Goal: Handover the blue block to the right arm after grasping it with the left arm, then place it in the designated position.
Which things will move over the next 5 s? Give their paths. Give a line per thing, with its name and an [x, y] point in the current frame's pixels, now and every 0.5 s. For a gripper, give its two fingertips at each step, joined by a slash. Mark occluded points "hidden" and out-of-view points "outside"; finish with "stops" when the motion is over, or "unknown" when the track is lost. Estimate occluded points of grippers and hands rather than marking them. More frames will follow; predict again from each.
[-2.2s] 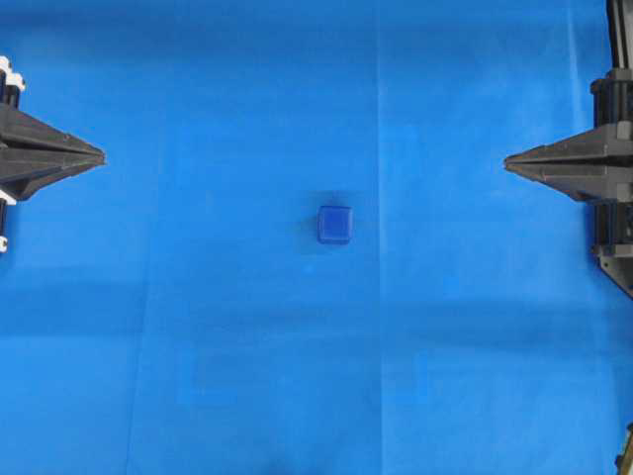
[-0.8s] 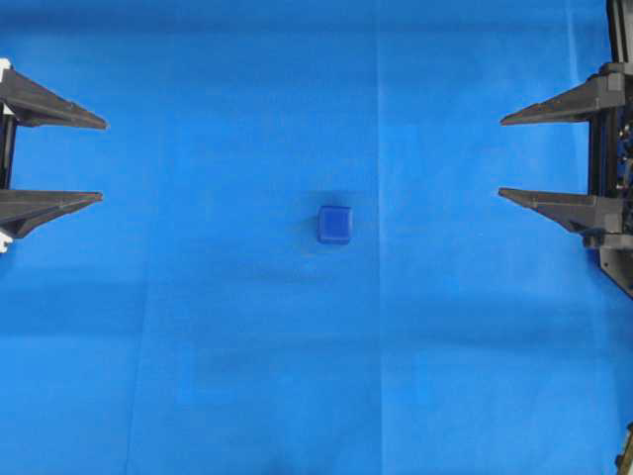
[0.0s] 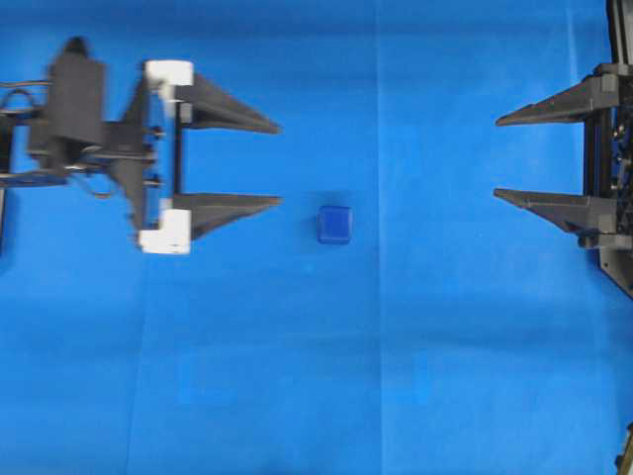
robot's left gripper: [280, 119]/[278, 208] [378, 116]/[382, 202] [378, 145]/[382, 225] [365, 166]/[366, 244] [364, 166]/[366, 243] [364, 166]/[366, 243] [363, 168]/[364, 244] [357, 192]/[359, 260] [347, 206]/[349, 267] [343, 208]/[346, 265] [347, 218]/[348, 253]
robot's right gripper: [505, 201]/[501, 113] [505, 201]/[501, 113] [504, 201]/[501, 113] [503, 201]/[500, 114] [503, 201]/[500, 114] [503, 201]/[499, 114] [502, 201]/[498, 114] [494, 204]/[491, 118] [491, 205]/[487, 120] stops

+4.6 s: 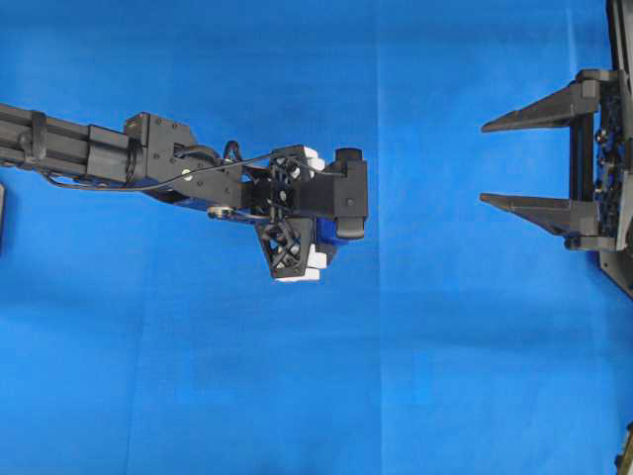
blue block: [334, 225] [334, 224] [332, 213] [328, 200] [328, 180] [328, 175] [328, 175] [326, 175] [311, 173] [293, 170] [268, 163]
robot's left gripper: [343, 211]/[346, 262] [347, 219]/[348, 253] [342, 215]/[344, 250] [340, 189]/[341, 230] [346, 165]/[346, 211] [344, 163]/[344, 210] [344, 164]/[344, 210] [344, 164]/[344, 210] [328, 159]/[329, 206] [300, 150]/[299, 201] [284, 146]/[283, 197]

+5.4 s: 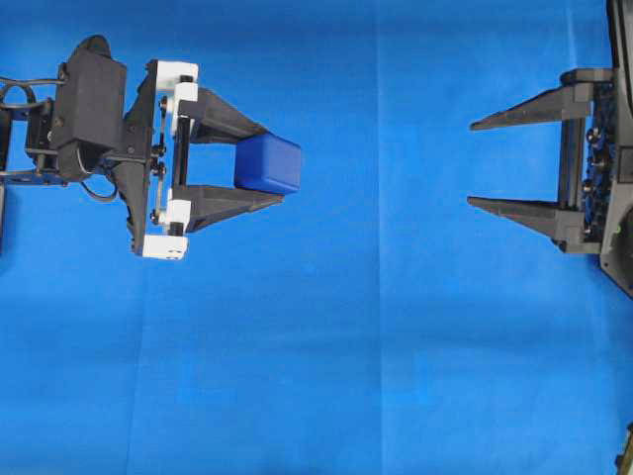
robot's right gripper: [476, 212]/[475, 121] [473, 210]/[481, 131] [471, 201]/[489, 160] [472, 203]/[492, 162] [472, 203]/[492, 161] [464, 204]/[481, 163] [405, 206]/[409, 164] [312, 205]/[299, 164] [265, 204]/[244, 162] [260, 196]/[248, 173] [260, 194]/[247, 171]

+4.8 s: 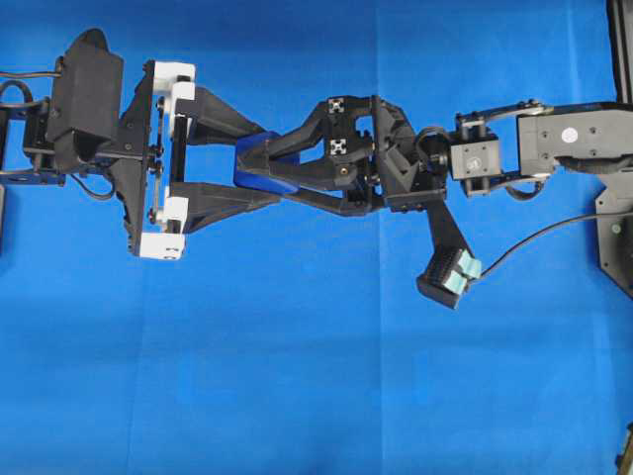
blue block: [267, 163] [264, 159] [265, 159] [341, 153] [390, 144] [404, 150] [415, 150] [425, 147] [425, 147] [426, 148] [432, 155]
robot's left gripper: [282, 148]/[280, 198] [283, 133]/[281, 214] [283, 128]/[281, 219] [272, 126]/[269, 217] [261, 125]/[257, 216] stops
robot's right gripper: [260, 195]/[247, 171] [258, 192]/[245, 168] [260, 192]/[247, 168] [333, 186]/[326, 162] [390, 175]/[384, 150] [391, 181]/[386, 139] [408, 178]/[406, 126] [412, 177]/[410, 127] stops

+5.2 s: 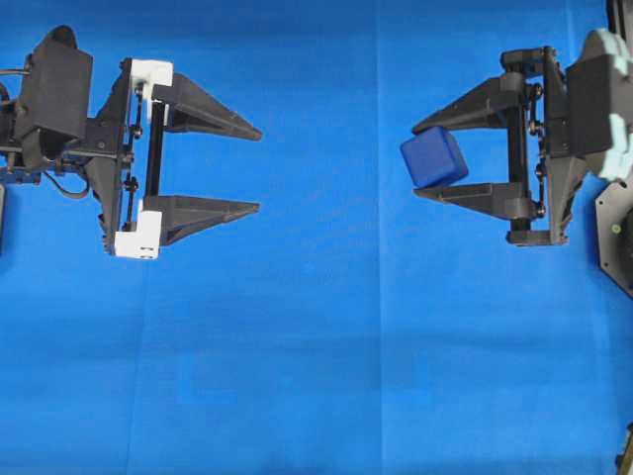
blue block: [434, 157] [451, 166] [450, 166] [450, 166] [404, 186] [358, 208] [329, 222] [326, 225] [328, 228] [337, 230] [344, 231]
robot's right gripper: [418, 186]/[417, 139] [432, 193]/[434, 151] [432, 194]/[433, 151] [431, 194]/[433, 151] [387, 213]/[388, 172] [335, 240]/[336, 204] [312, 245]/[313, 212] [310, 248]/[313, 217] [310, 252]/[313, 221] [309, 264]/[318, 208] [312, 266]/[321, 208]

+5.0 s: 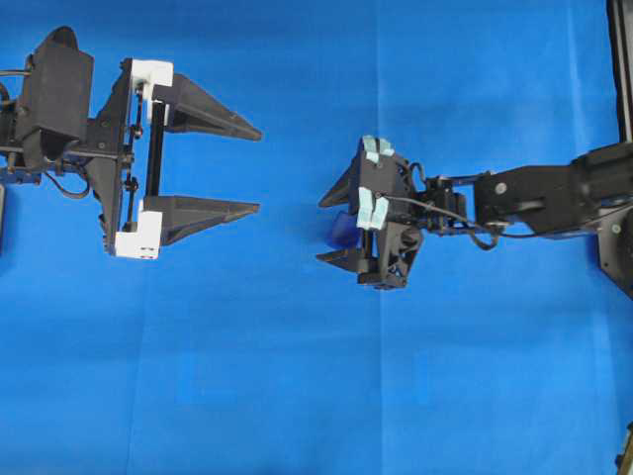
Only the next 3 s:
robot's right gripper: [313, 266]/[321, 208] [345, 247]/[348, 178] [417, 216]/[415, 134] [417, 217]/[415, 136] [411, 204]/[406, 115] [398, 206]/[393, 119] [398, 206]/[393, 119]

